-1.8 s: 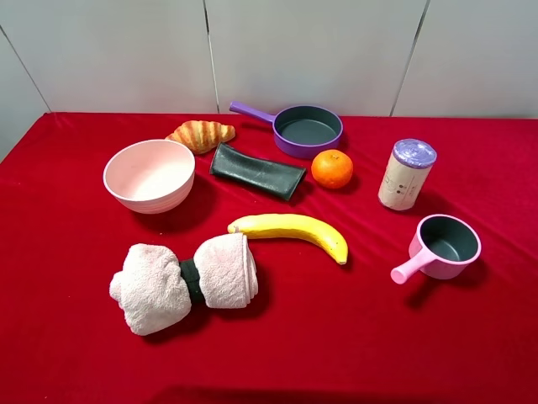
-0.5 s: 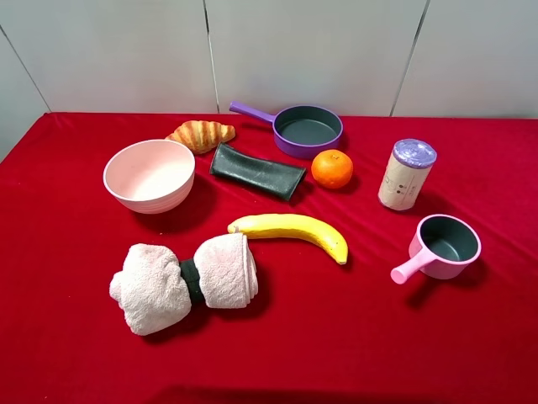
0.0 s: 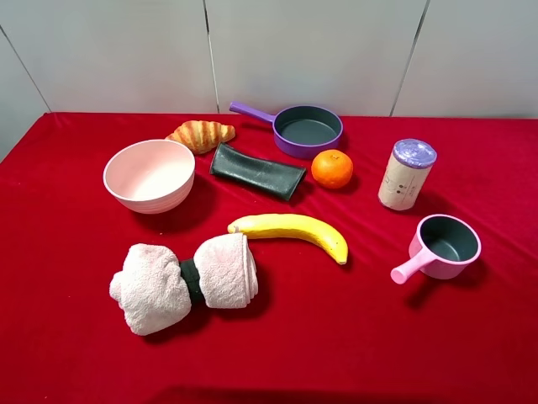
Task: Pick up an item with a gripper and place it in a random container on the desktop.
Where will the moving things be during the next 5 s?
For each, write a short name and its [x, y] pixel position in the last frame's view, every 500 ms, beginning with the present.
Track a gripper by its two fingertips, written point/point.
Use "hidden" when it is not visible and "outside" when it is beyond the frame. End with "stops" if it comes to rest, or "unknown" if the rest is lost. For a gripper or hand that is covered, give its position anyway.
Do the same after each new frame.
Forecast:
black robot gripper: outside outside outside outside outside outside [507, 126]/[530, 109] [484, 120]/[508, 99] [448, 108]/[467, 85] [422, 107]/[436, 83] [404, 117]/[413, 92]

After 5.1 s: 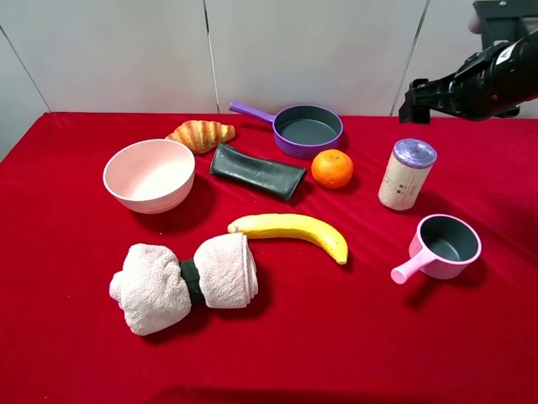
cream cylindrical roll with purple ends: [407, 174] [407, 174] [407, 174] [407, 174] [407, 174] [407, 174] [413, 173] [413, 172] [424, 157] [437, 144] [458, 143]
black robot gripper: [401, 120]/[409, 95] [394, 135]/[401, 111] [389, 152]/[394, 128] [385, 169]/[390, 146] [383, 174]/[389, 150] [384, 174]/[389, 151] [392, 173]/[398, 154] [392, 173]/[398, 153] [402, 157]/[408, 137] [413, 144]/[421, 121] [431, 143]/[440, 117]

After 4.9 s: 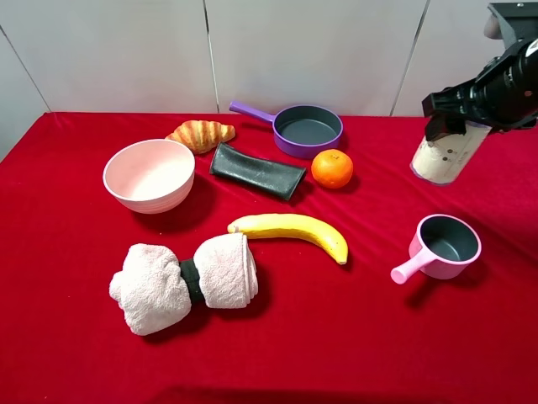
cream cylindrical roll with purple ends: [454, 139] [470, 154] [472, 171] [471, 188] [469, 199] [465, 205] [464, 210] [463, 214] [462, 216] [461, 219] [459, 222]
black robot gripper: [428, 139]/[437, 114] [440, 155]/[450, 126] [442, 171]/[452, 142] [441, 187]/[451, 159] [440, 199]/[451, 173] [438, 204]/[448, 179] [439, 210]/[449, 184] [439, 215]/[449, 188] [438, 217]/[449, 191] [435, 219]/[446, 192] [431, 219]/[442, 191]

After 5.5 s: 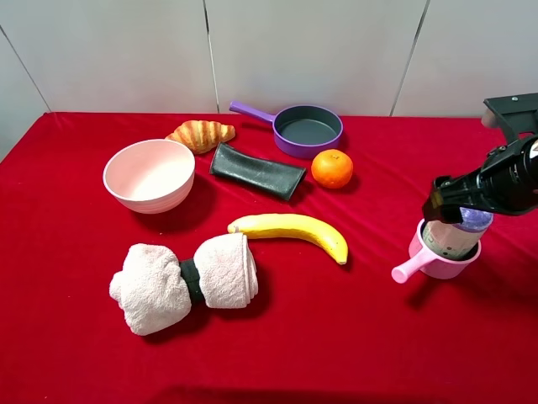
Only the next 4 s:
black robot gripper: [426, 219]/[437, 191] [459, 231]/[475, 203] [493, 243]/[513, 214] [511, 249]/[534, 221] outside outside outside outside outside

